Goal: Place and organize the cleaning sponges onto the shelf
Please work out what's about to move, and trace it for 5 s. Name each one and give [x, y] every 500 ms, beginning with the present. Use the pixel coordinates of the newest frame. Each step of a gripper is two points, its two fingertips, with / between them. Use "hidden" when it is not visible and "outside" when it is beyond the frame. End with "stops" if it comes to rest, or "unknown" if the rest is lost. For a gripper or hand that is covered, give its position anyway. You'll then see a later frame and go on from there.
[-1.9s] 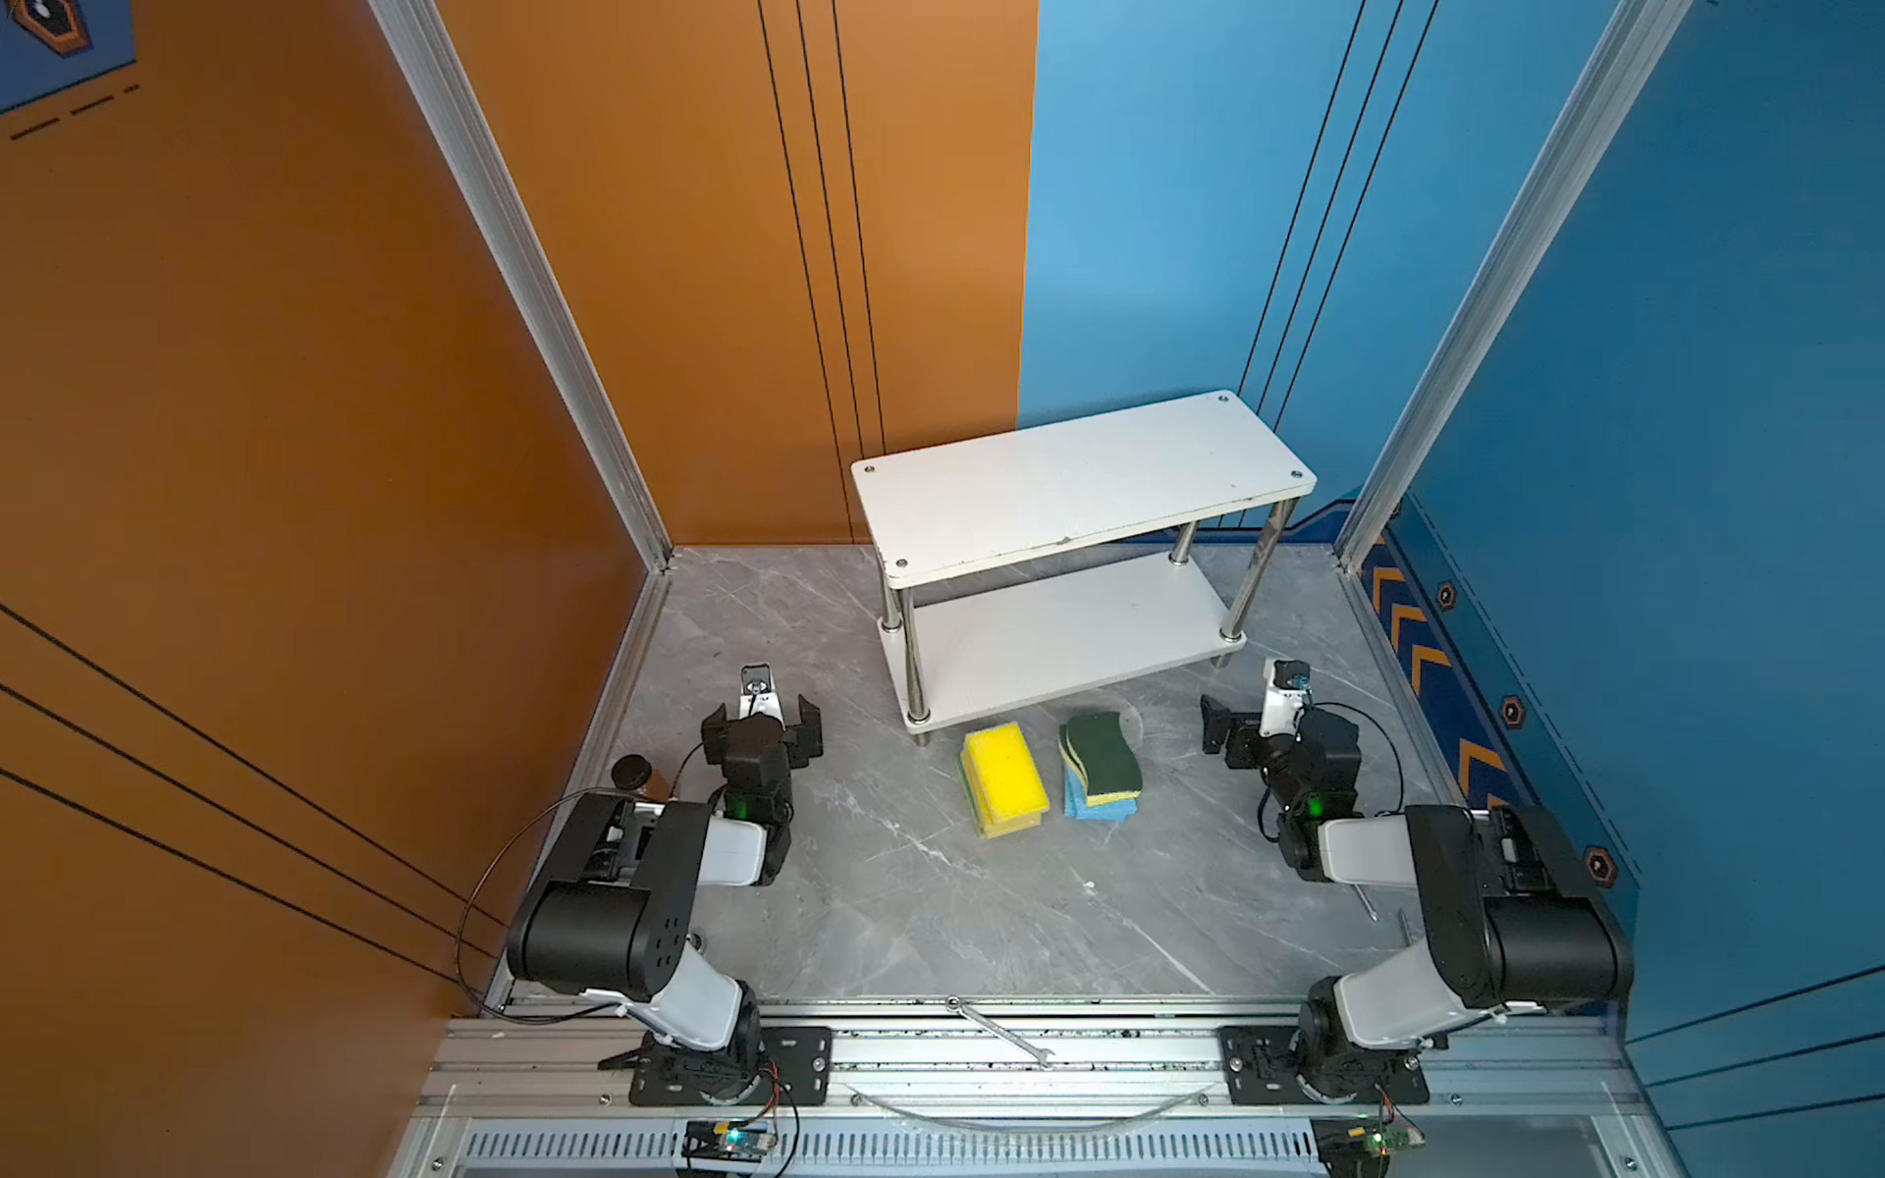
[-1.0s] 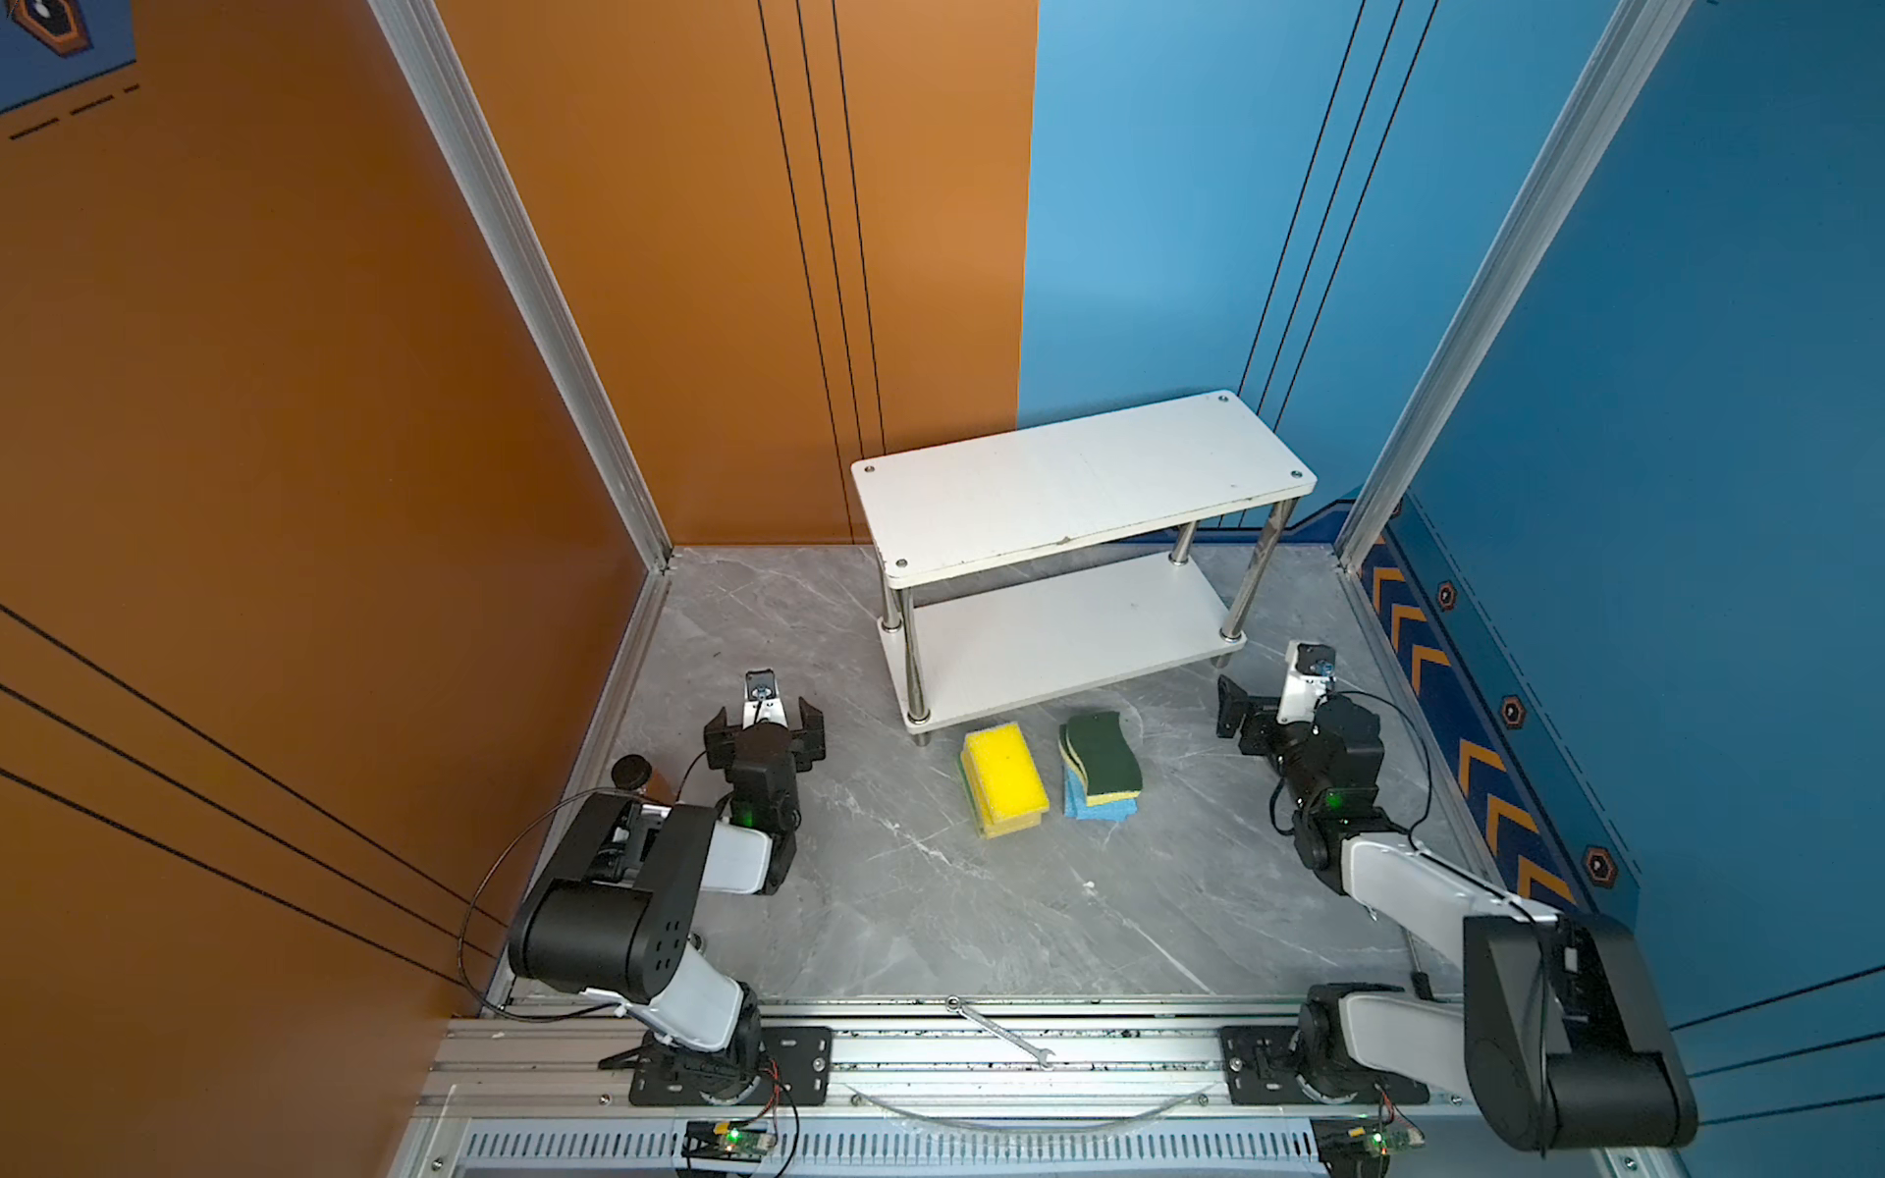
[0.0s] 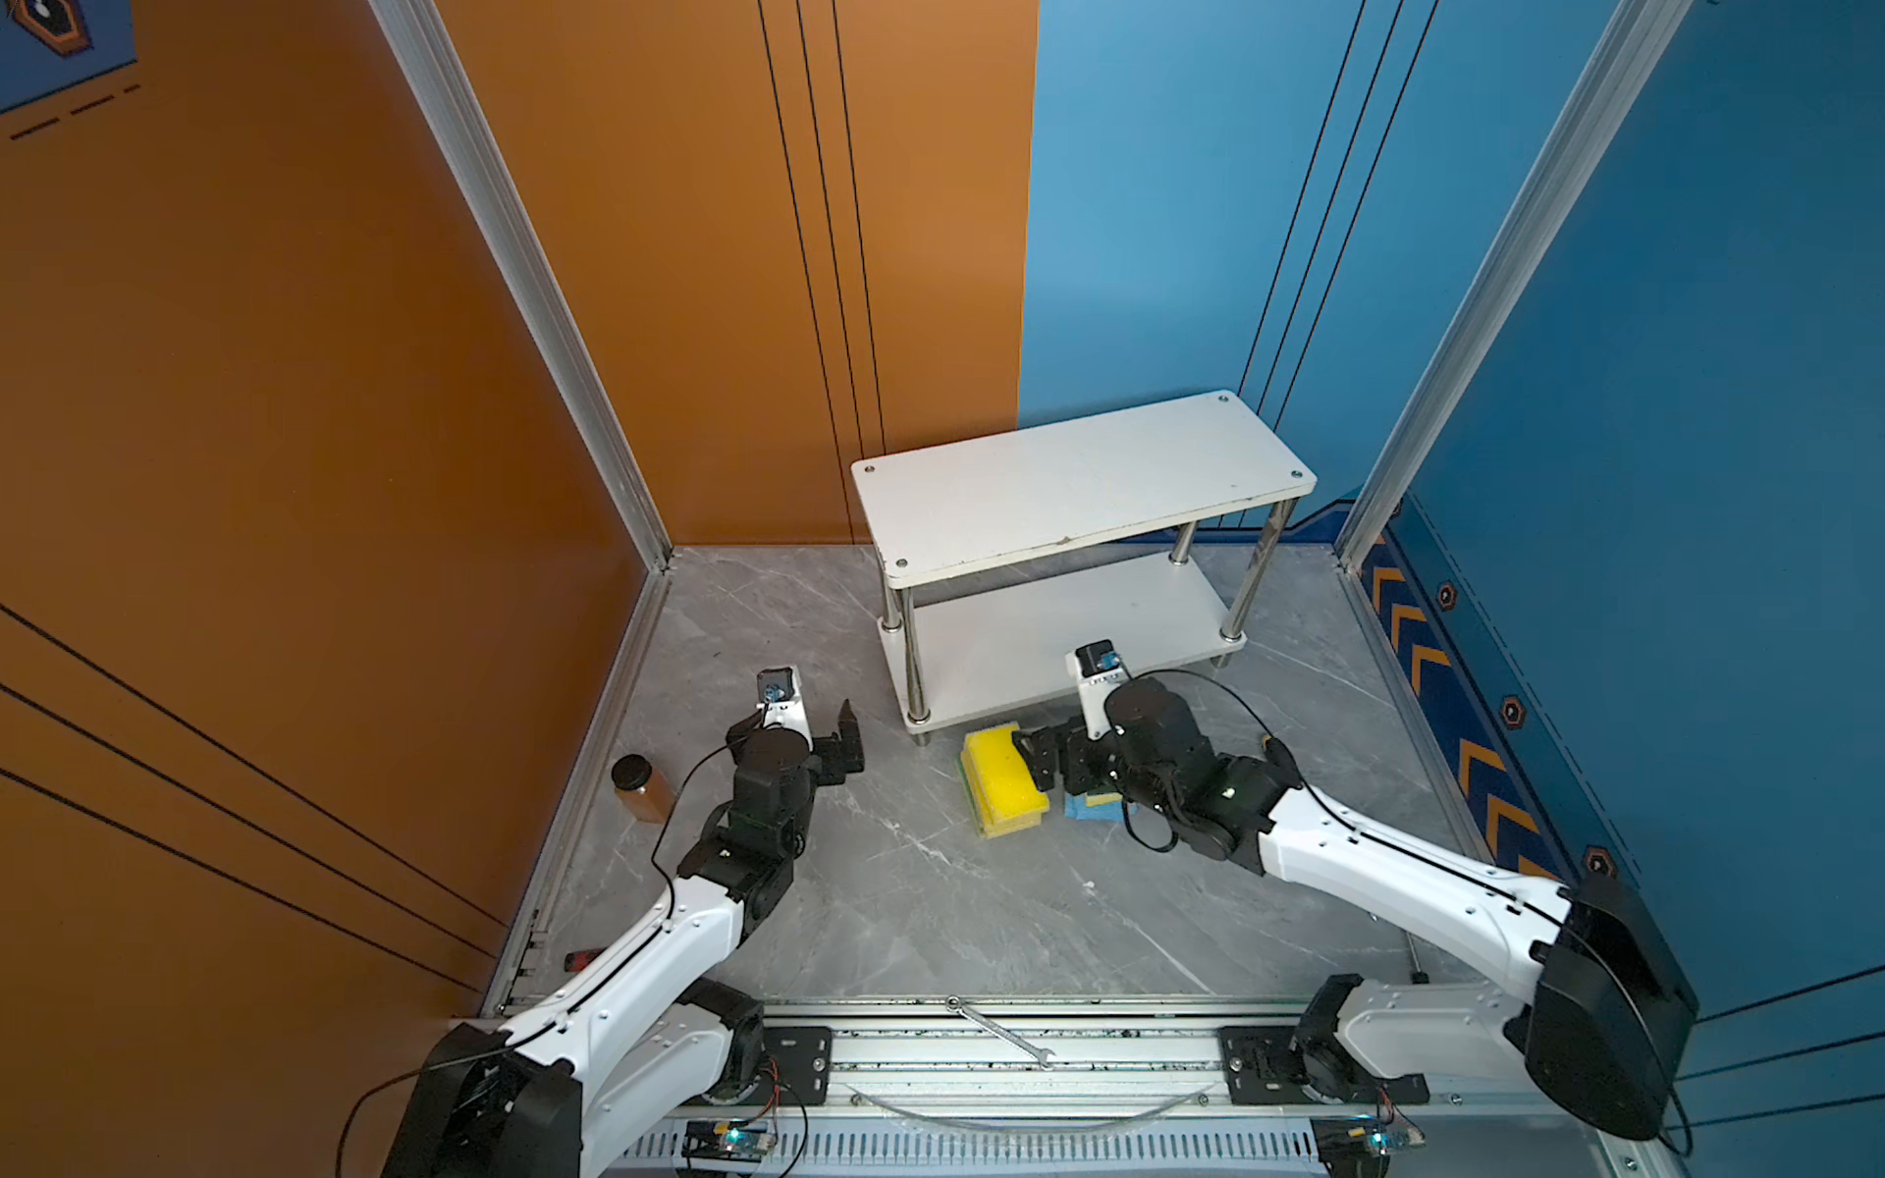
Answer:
yellow sponge: [1004, 772] [1004, 772] [1004, 772] [1004, 772] [1004, 772] [1004, 772] [1004, 772] [1004, 769] [1026, 749] [1102, 693] [1149, 654]
left gripper: [766, 707]/[845, 698] [781, 733]/[842, 724] [786, 742]/[842, 730] [789, 742]/[845, 730] [789, 742]/[845, 733] [791, 740]/[845, 731] [792, 739]/[847, 730] [795, 737]/[848, 728] stops
right gripper: [1013, 733]/[1072, 724] [963, 760]/[1019, 745] [966, 776]/[1019, 759] [969, 780]/[1022, 760] [963, 786]/[1019, 765] [971, 786]/[1013, 772] [978, 783]/[1007, 775] [986, 775]/[1007, 769] [1011, 758]/[1032, 752] [1085, 705]/[1108, 701] [1134, 663]/[1155, 660]

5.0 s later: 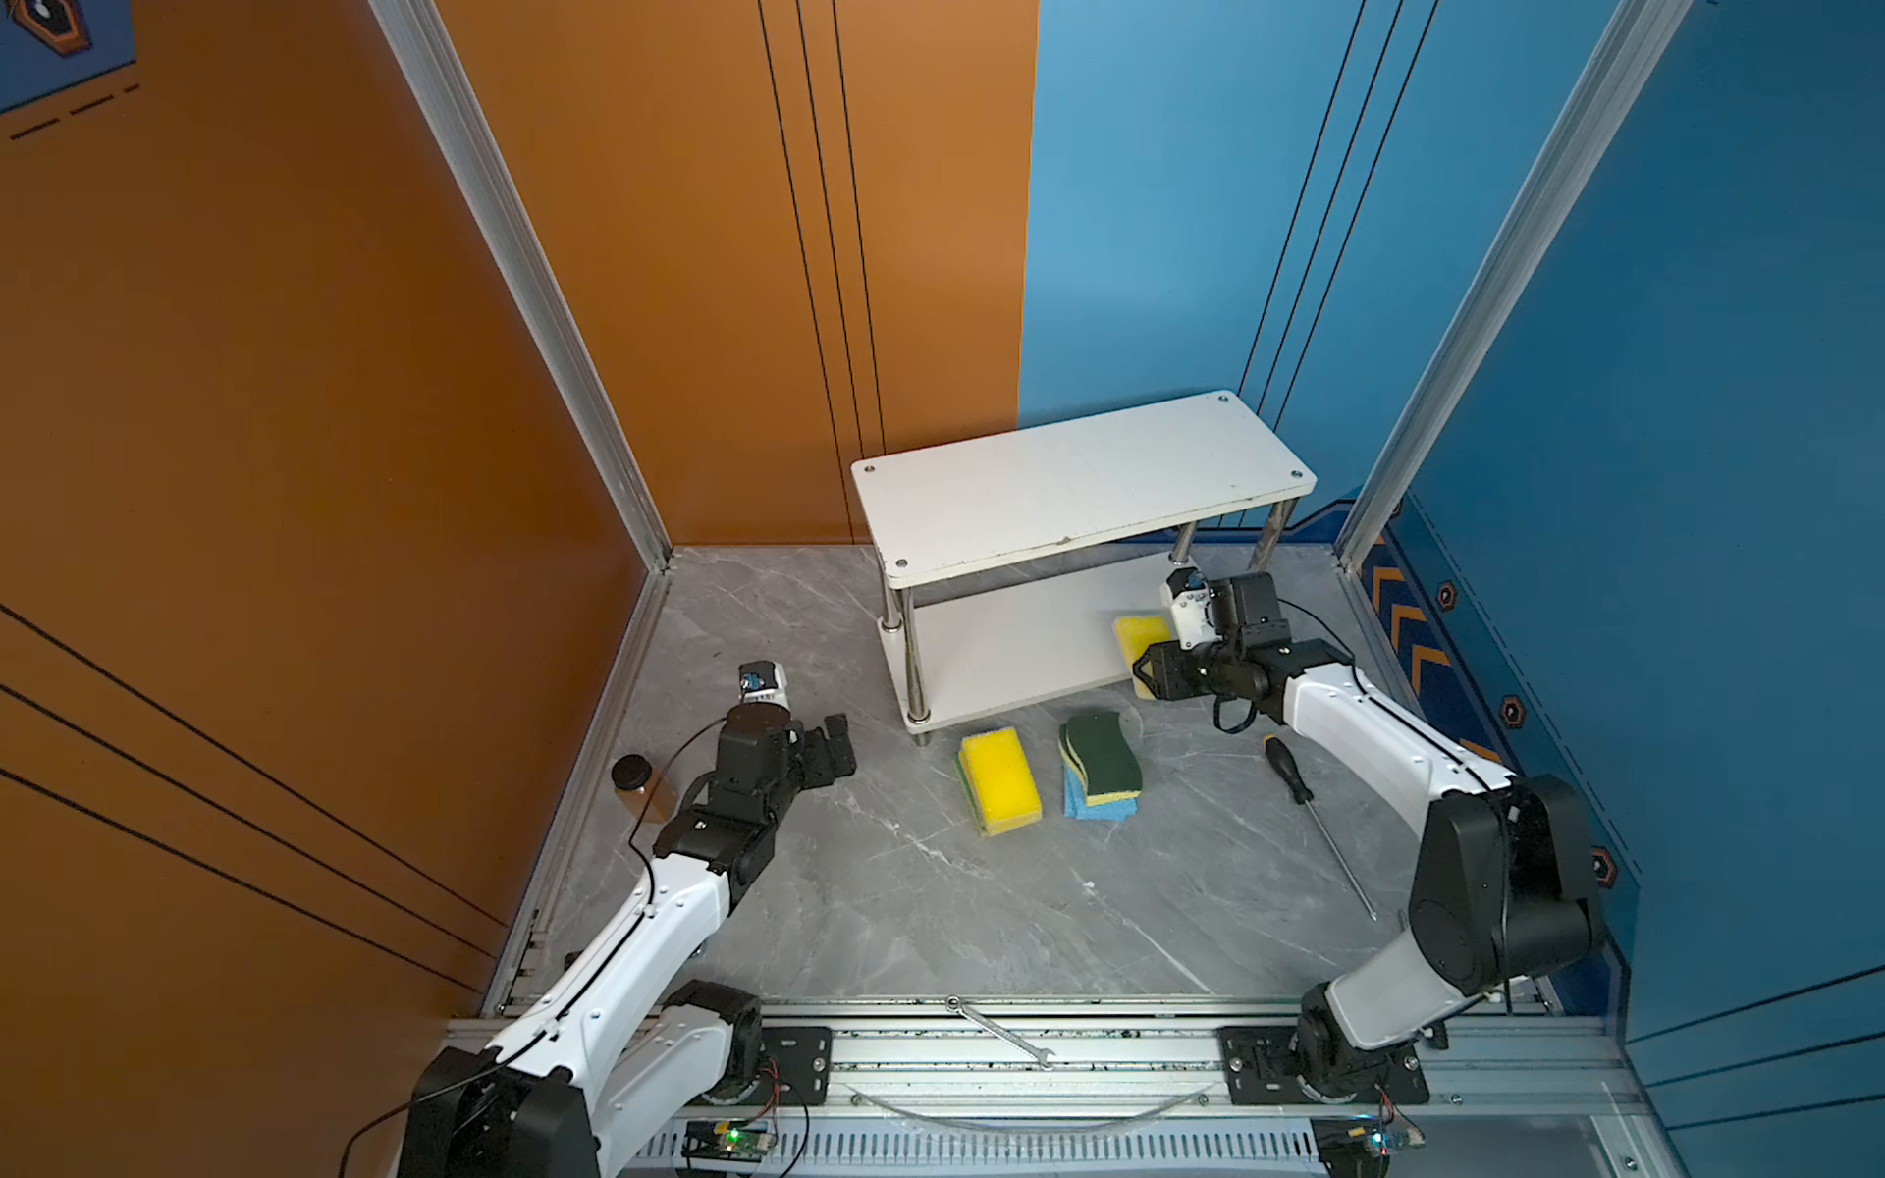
yellow sponge: [1149, 654] [1157, 633] [1162, 619] stops
right gripper: [1134, 663]/[1155, 660] [1142, 644]/[1163, 639] [1148, 631]/[1168, 625] [1149, 626]/[1169, 620] [1148, 625]/[1169, 619] [1147, 626]/[1169, 620] [1146, 627]/[1169, 621] stops

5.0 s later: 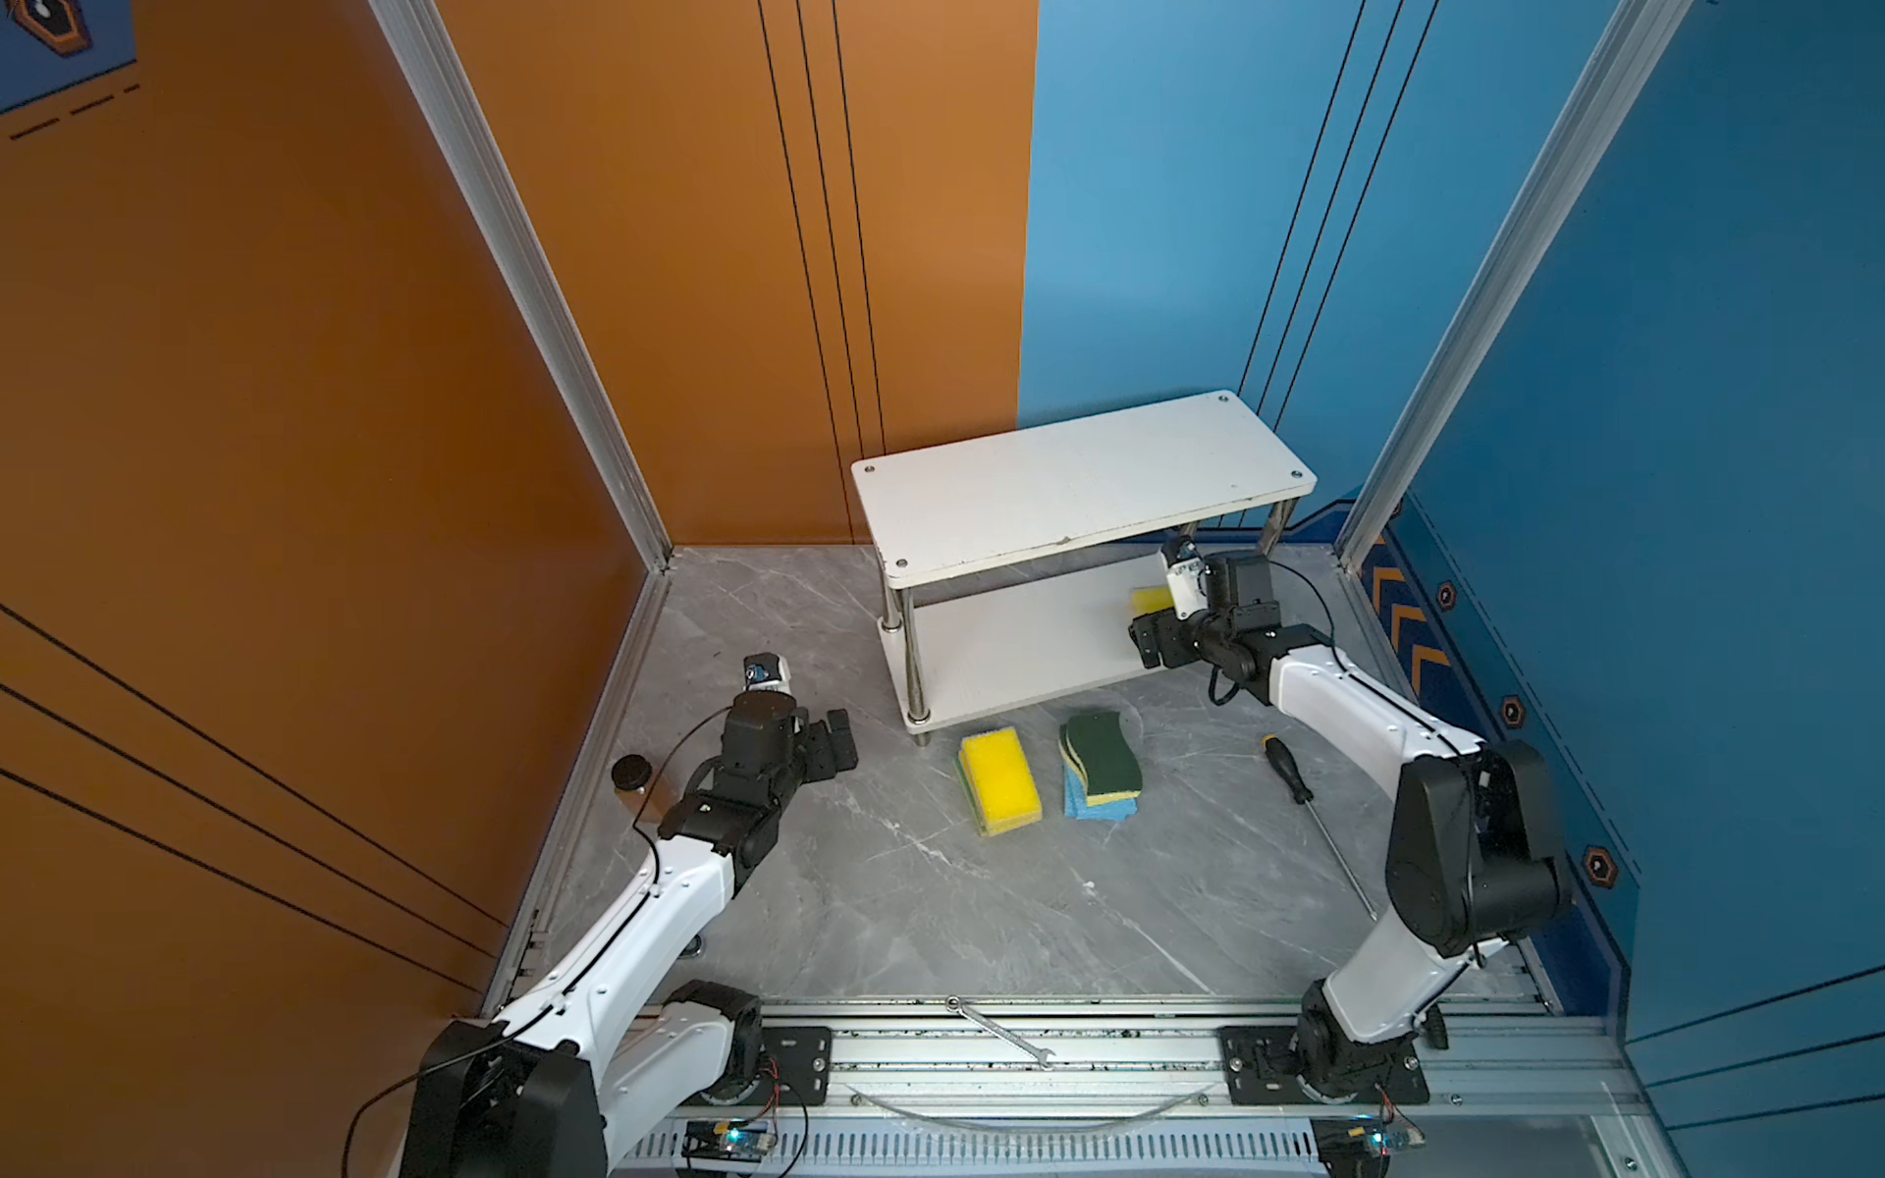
yellow sponge: [1001, 777] [1001, 777] [1001, 777] [1001, 777] [1001, 777] [1001, 777] [1001, 777] [1001, 777] [1000, 774] [1007, 757] [1063, 704]
right gripper: [1131, 624]/[1172, 613] [1062, 690]/[1107, 678] [1000, 759]/[1047, 742] [977, 781]/[1024, 765] [969, 790]/[1016, 772] [967, 793]/[1013, 775] [969, 795]/[1007, 777] [976, 792]/[1001, 780] [979, 786]/[1003, 777] [987, 772]/[1010, 763] [1049, 724]/[1069, 716]

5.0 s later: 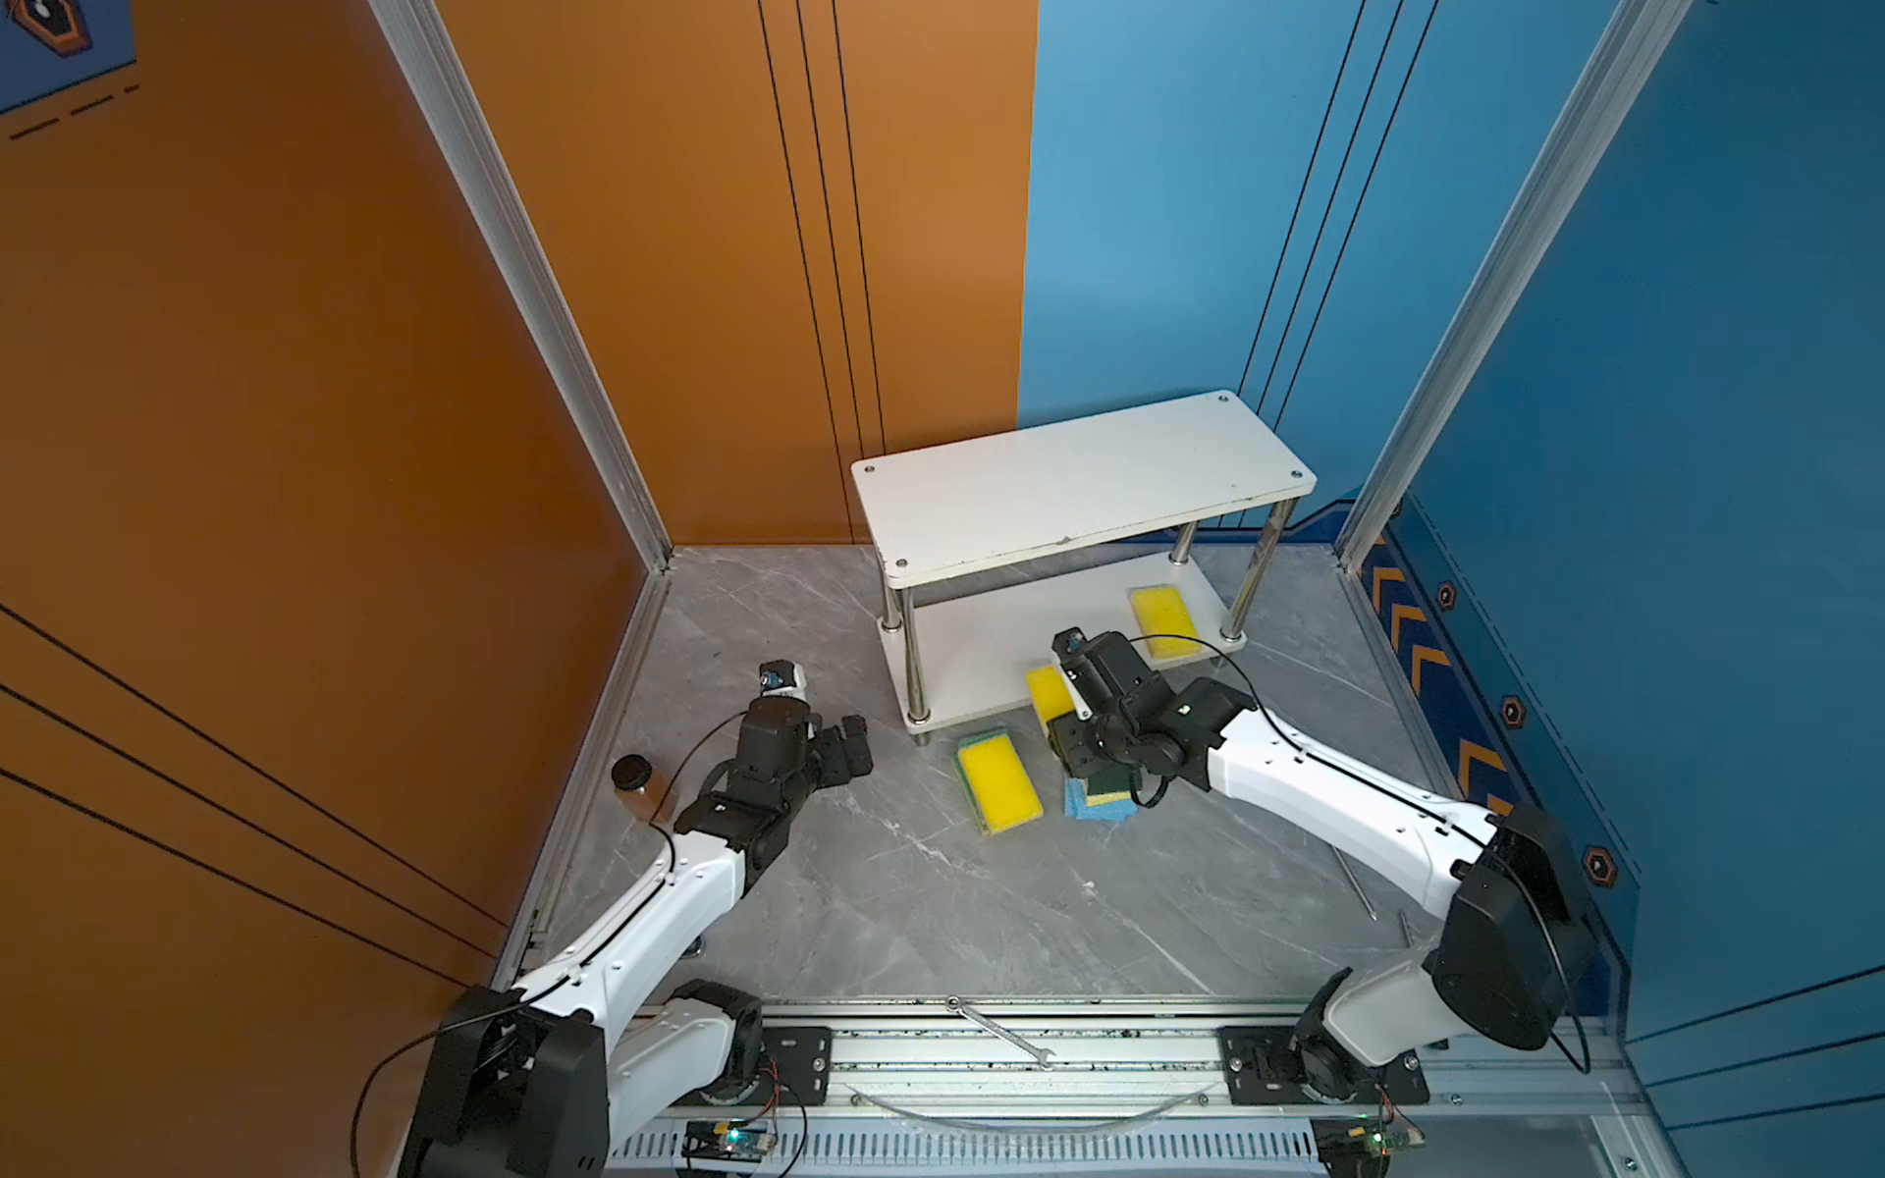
yellow sponge: [1063, 704] [1102, 670] [1102, 652] [1098, 639] stops
right gripper: [1049, 724]/[1069, 716] [1088, 688]/[1108, 682] [1087, 666]/[1108, 660] [1083, 651]/[1103, 645] [1081, 644]/[1102, 638] [1077, 646]/[1099, 640] [1074, 648]/[1100, 641] [1070, 648]/[1106, 637] stops

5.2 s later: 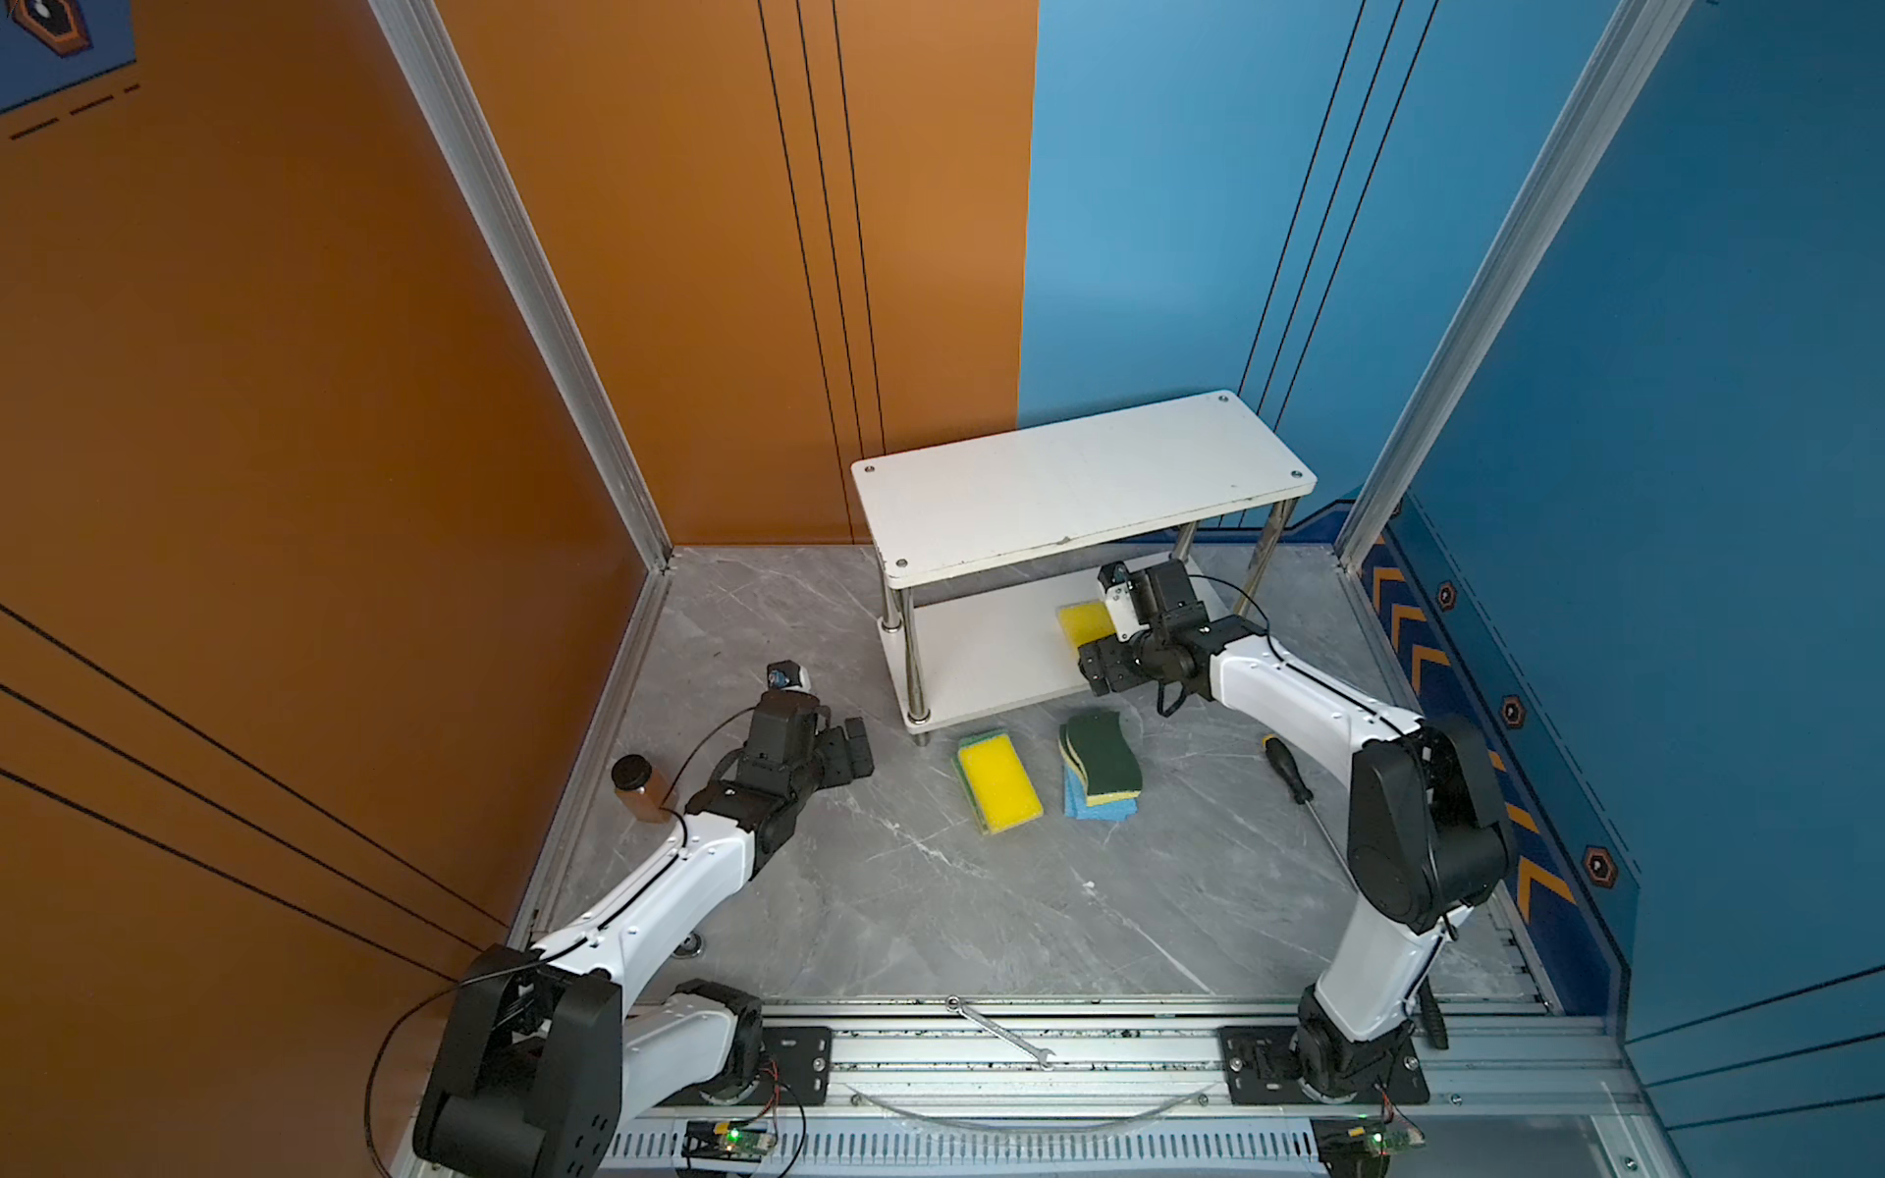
right gripper: [1078, 651]/[1119, 639] [1076, 695]/[1117, 678] [1037, 749]/[1079, 730] [997, 789]/[1042, 766] [968, 786]/[1015, 766] [963, 787]/[1010, 769] [963, 792]/[1010, 772] [965, 793]/[1008, 774] [971, 792]/[1003, 777] [974, 785]/[999, 775] [981, 768]/[1005, 759]

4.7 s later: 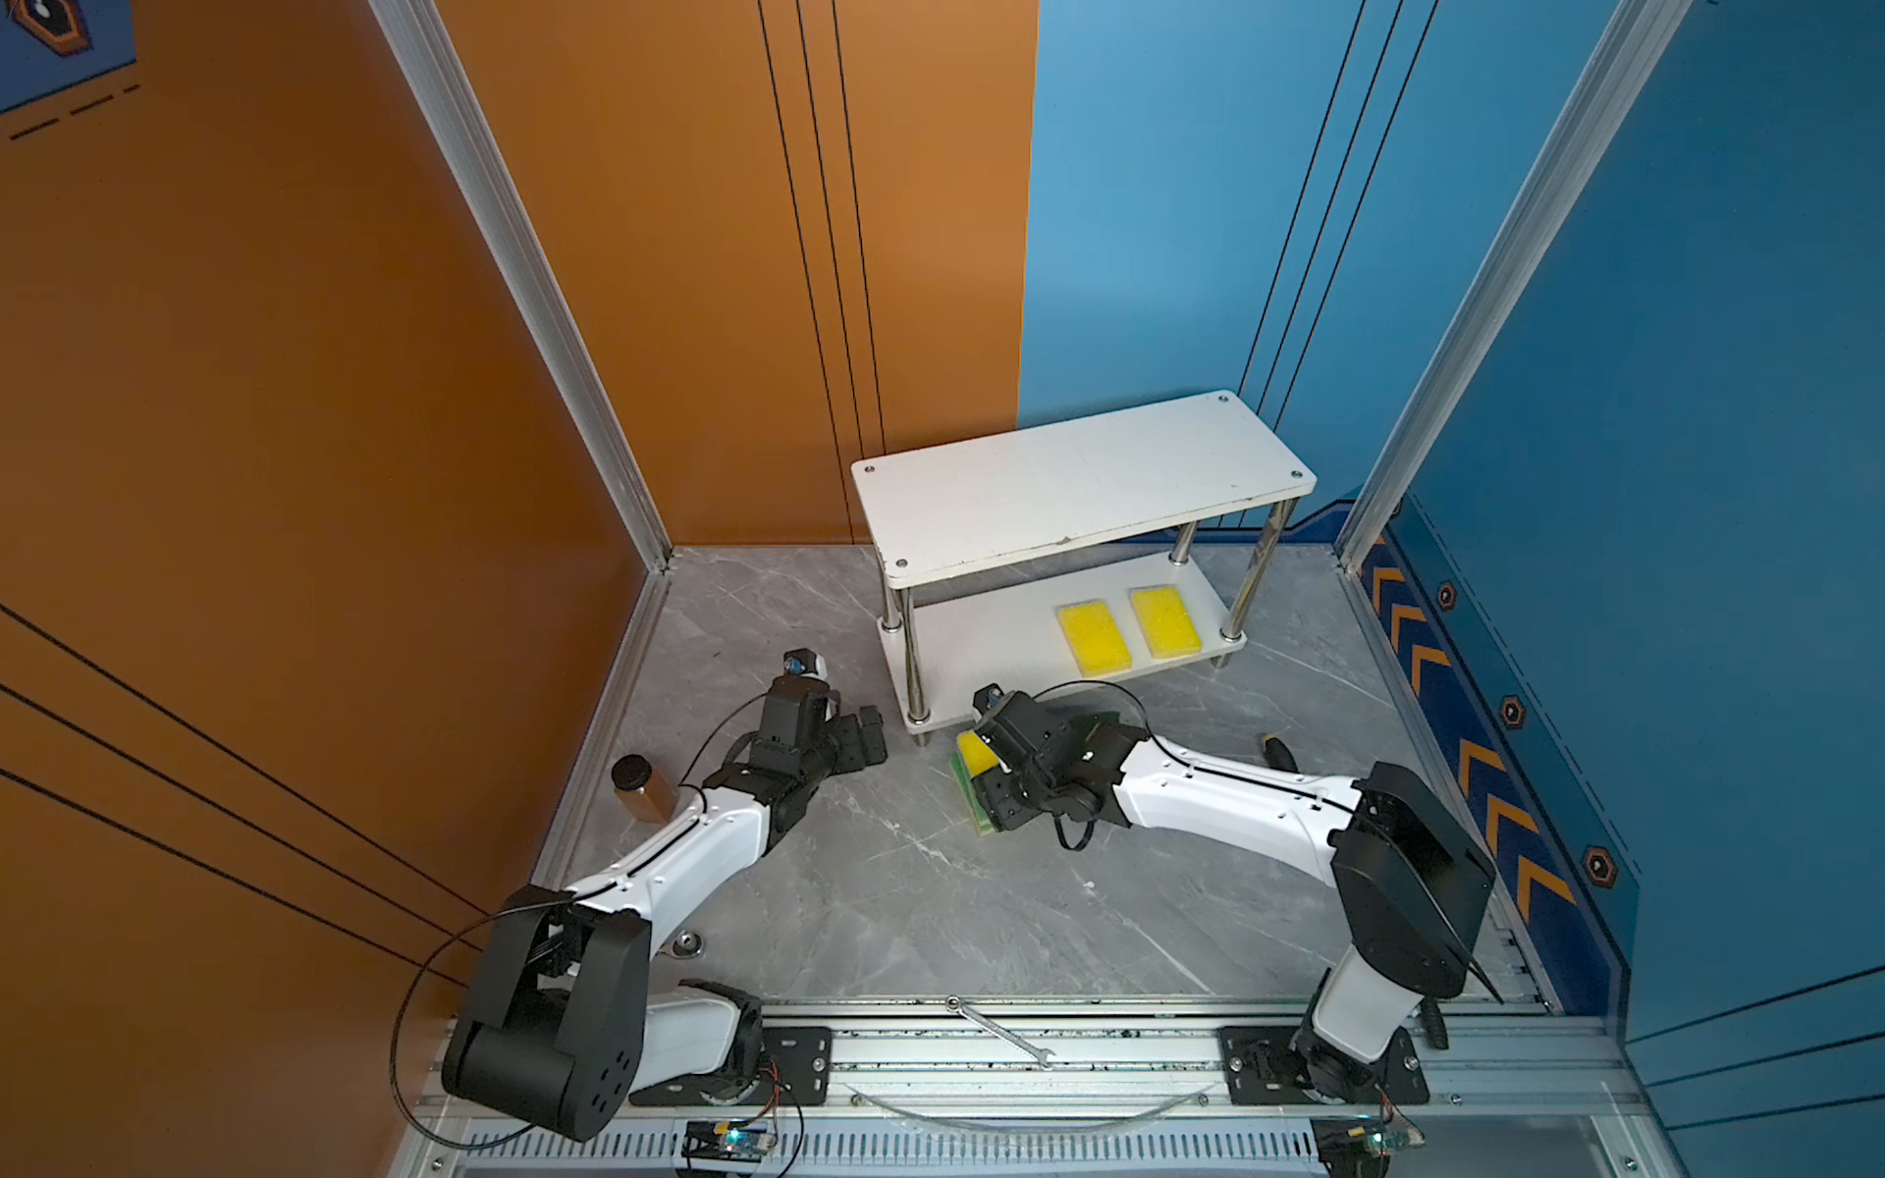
yellow sponge: [998, 769] [1007, 746] [1014, 712] [1023, 670] [1032, 647] [1036, 650] [1042, 647] stops
right gripper: [975, 780]/[998, 772] [985, 759]/[1009, 751] [995, 728]/[1017, 719] [1005, 686]/[1028, 677] [1015, 660]/[1036, 653] [1018, 661]/[1039, 653] [1024, 658]/[1045, 650] [1030, 653]/[1051, 647] stops

